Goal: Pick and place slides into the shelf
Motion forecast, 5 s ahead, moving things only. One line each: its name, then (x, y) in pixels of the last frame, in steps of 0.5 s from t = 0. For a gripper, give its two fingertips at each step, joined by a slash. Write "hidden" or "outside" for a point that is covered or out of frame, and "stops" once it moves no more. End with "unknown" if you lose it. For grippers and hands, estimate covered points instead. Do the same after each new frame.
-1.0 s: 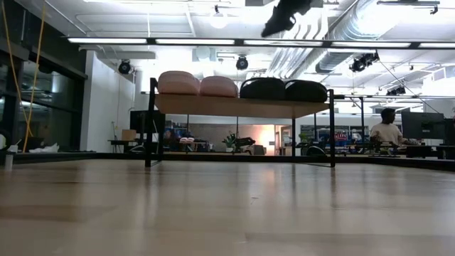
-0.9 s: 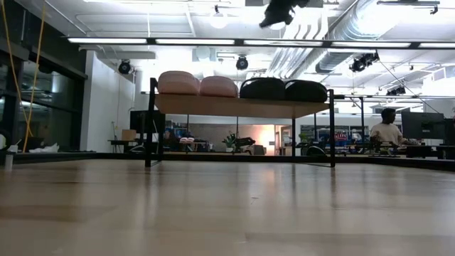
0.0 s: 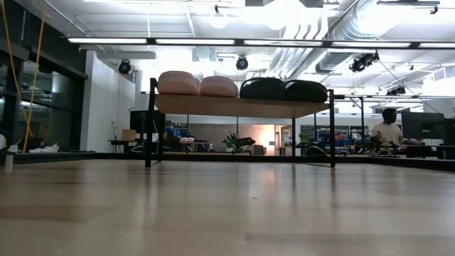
robot's left gripper: outside outside outside outside outside outside outside outside (118, 15)/(118, 15) (122, 51)/(122, 51) (122, 54)/(122, 54)
robot's right gripper: outside outside outside outside outside outside outside outside (368, 0)/(368, 0) (350, 52)/(350, 52) (348, 72)/(348, 72)

